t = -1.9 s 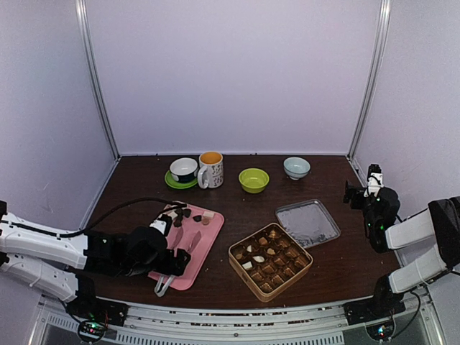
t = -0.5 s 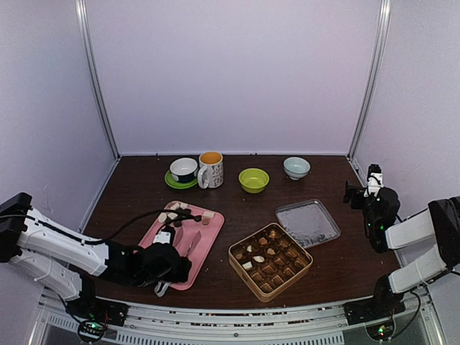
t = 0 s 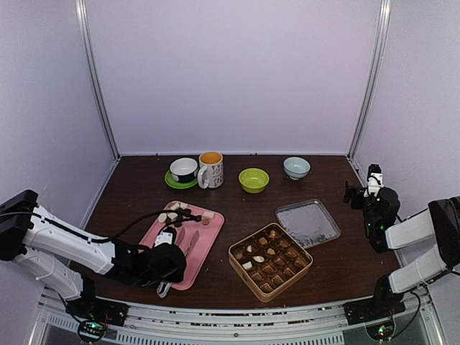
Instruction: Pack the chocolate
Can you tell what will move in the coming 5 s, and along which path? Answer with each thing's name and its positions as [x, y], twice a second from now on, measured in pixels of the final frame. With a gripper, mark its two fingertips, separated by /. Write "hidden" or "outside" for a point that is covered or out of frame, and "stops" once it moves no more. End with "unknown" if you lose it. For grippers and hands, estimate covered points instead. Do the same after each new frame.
metal tongs with white handle: [177, 262] [169, 253] [153, 245] [158, 245] [147, 239] [143, 239] [146, 239] [151, 236] [156, 237] [160, 235] [160, 236]
robot's left gripper: [171, 262]/[185, 264] [166, 254]/[177, 255] [150, 245]/[159, 245] [155, 249]/[164, 250] [143, 240]/[153, 240] [141, 239]/[151, 239] [143, 240]/[153, 241] [146, 238]/[157, 240] [153, 239]/[164, 241] [155, 238]/[166, 240] [157, 238]/[165, 240]

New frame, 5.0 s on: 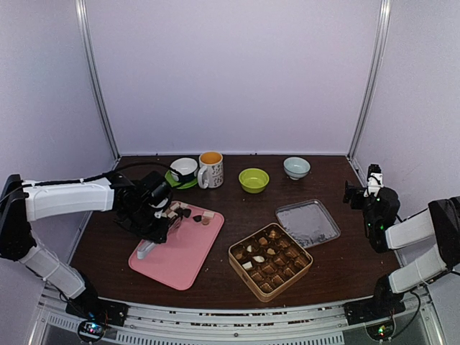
metal tongs with white handle: [160, 236] [160, 231] [183, 231] [211, 240] [240, 249] [239, 252] [226, 256] [213, 259] [200, 263] [185, 269] [171, 277]
dark chocolate piece: [176, 224] [181, 215] [207, 212] [238, 224] [269, 236] [274, 240] [274, 241] stops
robot's left gripper: [157, 238]/[165, 240] [161, 233]/[168, 235] [184, 234]/[190, 236] [227, 235]/[233, 238] [244, 252]/[249, 256] [248, 252]/[253, 256] [247, 248]/[257, 255] [229, 232]/[241, 241] [192, 233]/[206, 243] [167, 237]/[183, 246] [157, 263]/[182, 264]

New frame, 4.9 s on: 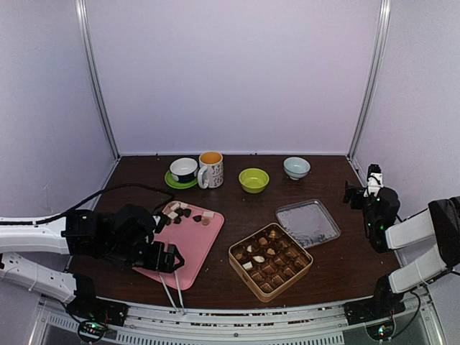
metal tongs with white handle: [171, 277] [171, 277] [171, 277] [170, 277] [167, 264] [180, 264] [180, 267] [180, 267] stops
robot's left gripper: [159, 259]/[183, 262] [154, 279]/[176, 275] [158, 285]/[173, 280] [162, 283]/[165, 282] [159, 271]/[160, 271] [171, 269]/[172, 269] [163, 266]/[178, 268] [162, 264]/[189, 270] [168, 267]/[195, 275] [171, 272]/[193, 280] [170, 272]/[186, 277]

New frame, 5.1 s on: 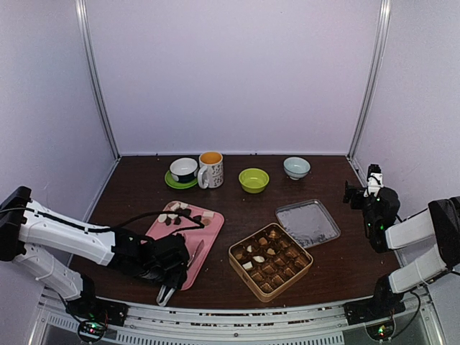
metal tongs with white handle: [179, 270] [177, 269] [161, 259] [145, 250] [139, 239] [159, 229] [162, 233] [165, 235] [174, 241] [184, 246] [195, 253]
dark chocolate piece: [177, 221] [177, 221] [177, 221] [177, 221] [177, 221] [177, 221] [177, 221] [180, 221] [195, 226] [210, 230] [227, 236]
robot's left gripper: [169, 273]/[186, 278] [171, 273]/[182, 277] [155, 260]/[165, 261] [140, 258]/[150, 259] [137, 241]/[147, 242] [155, 233]/[166, 235] [157, 236]/[166, 239] [158, 236]/[168, 240] [157, 239]/[164, 241] [166, 241]/[173, 245] [193, 257]/[199, 262]

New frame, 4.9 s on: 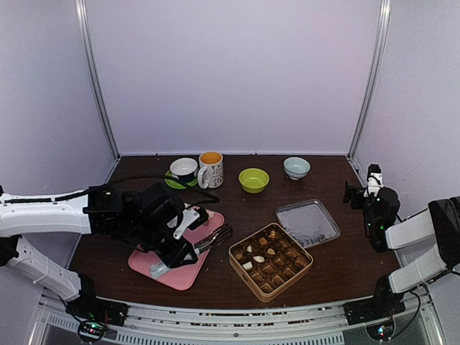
metal tongs with white handle: [192, 251] [210, 265] [217, 274] [218, 278] [213, 268] [183, 249] [168, 239] [160, 233] [161, 222] [174, 219] [181, 217]
dark chocolate piece: [224, 234] [244, 249] [253, 259] [254, 263] stops
robot's left gripper: [190, 255]/[196, 260] [209, 266]/[214, 272] [216, 280]/[220, 286] [215, 281]/[221, 290] [211, 272]/[219, 282] [179, 251]/[187, 256] [159, 243]/[168, 246] [158, 238]/[167, 240] [159, 230]/[169, 228] [173, 227]/[183, 225] [181, 223]/[192, 219]

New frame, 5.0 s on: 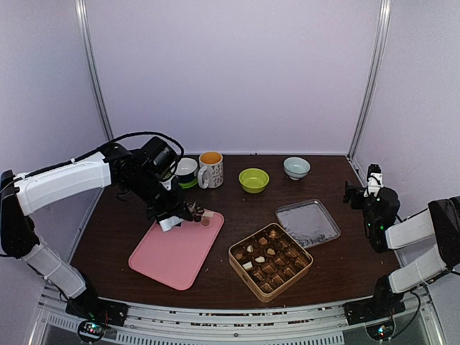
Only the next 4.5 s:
metal tongs with white handle: [181, 216] [183, 216] [186, 215] [188, 214] [188, 215] [185, 212] [176, 203] [165, 214] [167, 227] [186, 239]
dark heart-shaped chocolate: [197, 218] [197, 218] [197, 218] [197, 218] [197, 218] [196, 212] [194, 201] [188, 206] [197, 215] [221, 224]
robot's left gripper: [182, 224]/[192, 219] [180, 225]/[192, 220] [179, 223]/[191, 220] [182, 221]/[195, 218] [184, 223]/[197, 220] [184, 223]/[194, 221] [177, 211]/[186, 209] [159, 227]/[168, 228] [162, 223]/[169, 226] [182, 245]/[188, 250]

